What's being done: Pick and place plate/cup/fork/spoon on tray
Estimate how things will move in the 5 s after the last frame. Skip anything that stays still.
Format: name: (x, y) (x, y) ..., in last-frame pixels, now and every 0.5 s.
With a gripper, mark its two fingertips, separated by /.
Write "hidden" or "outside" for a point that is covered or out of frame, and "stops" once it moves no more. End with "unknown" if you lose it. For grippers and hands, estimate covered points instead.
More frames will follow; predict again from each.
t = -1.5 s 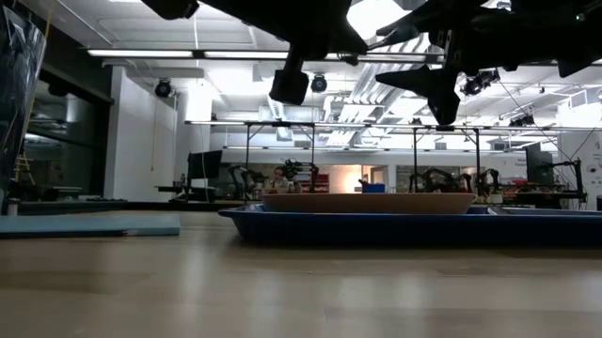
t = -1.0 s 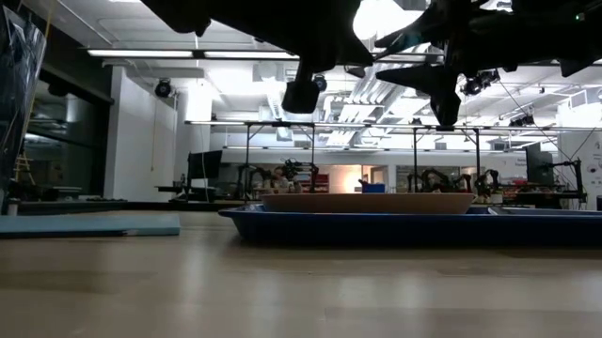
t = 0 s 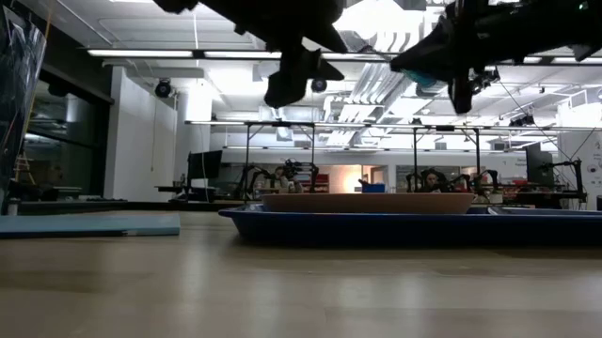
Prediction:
teal plastic spoon: (404, 68) (452, 117) (500, 166) (529, 195) hidden hidden hidden hidden hidden hidden hidden
clear faceted cup: (11, 108) (11, 108) (11, 108) (11, 108) (11, 108) (11, 108) (11, 108) (11, 108) (11, 108) (11, 108) (16, 122)
brown plate: (368, 205) (368, 205) (368, 205) (371, 205) (378, 205) (385, 205) stops
dark blue tray: (416, 225) (416, 225) (416, 225) (419, 225) (425, 226) (432, 226) stops
robot's left gripper: (345, 50)/(342, 74) (294, 38)/(295, 44) outside outside outside outside outside outside outside (83, 24)/outside (77, 107)/(35, 87)
robot's right gripper: (390, 65)/(390, 65) (458, 131)/(458, 131) (501, 173)/(502, 173) (507, 211)/(507, 211) (509, 224)/(512, 225) (506, 215)/(526, 224) (474, 145)/(489, 161) (432, 4)/(428, 30) (396, 35)/(396, 55) (395, 38)/(394, 57) (396, 45)/(395, 64)

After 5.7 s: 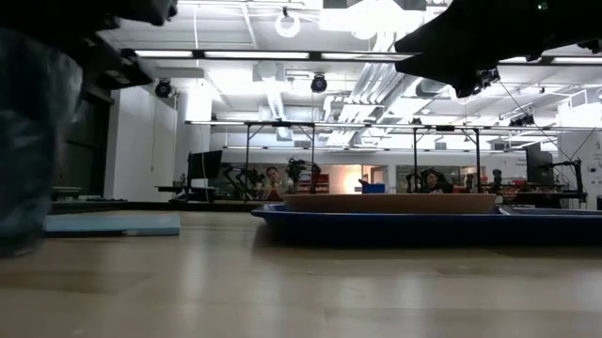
clear faceted cup: (28, 141) (253, 83) (271, 166) (283, 166) (288, 167) (288, 168) (287, 170) (289, 172) (292, 177) stops
brown plate: (389, 205) (389, 205) (389, 205) (408, 205) (416, 206) stops
robot's left gripper: (71, 141)/(62, 138) (256, 69)/(256, 69) (270, 145)/(270, 145) (288, 148)/(288, 148) (287, 149)/(287, 149) (289, 151)/(289, 151) (288, 153)/(288, 153) (290, 152)/(291, 152) (291, 151)/(292, 152) (287, 150)/(288, 153) (287, 132)/(288, 134)
robot's right gripper: (395, 47)/(395, 66) (392, 53)/(393, 71) (393, 58)/(394, 75) stops

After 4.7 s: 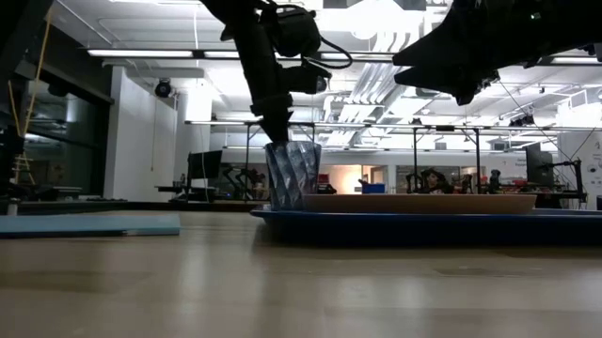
robot's left gripper: (285, 149)/(285, 153) (287, 100)/(289, 102) (282, 22)/(286, 13) (243, 1)/outside (238, 0)/outside (238, 5)/outside outside (187, 30)/(187, 29) (174, 73)/(174, 73) (171, 87)/(171, 87) (172, 76)/(172, 76)
robot's right gripper: (393, 61)/(394, 78) (394, 65)/(395, 82) (395, 69)/(396, 86) (407, 33)/(407, 53) (465, 0)/(460, 24) (470, 10)/(465, 32) (470, 11)/(465, 33) (470, 18)/(466, 40) (470, 18)/(466, 40) (470, 22)/(467, 44) (472, 49)/(471, 53)

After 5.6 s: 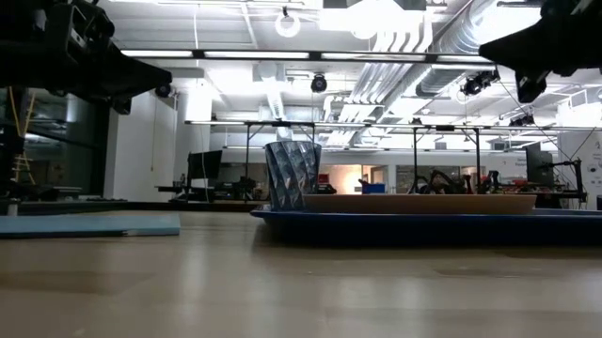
robot's left gripper: (172, 77)/(172, 77) (172, 80)/(172, 80) (171, 82)/(171, 81) (166, 101)/(166, 101) stops
robot's right gripper: (479, 49)/(479, 49) (493, 44)/(493, 44) (493, 67)/(493, 67) (517, 51)/(517, 51) (496, 55)/(496, 55) (476, 88)/(476, 88) (473, 114)/(473, 114) stops

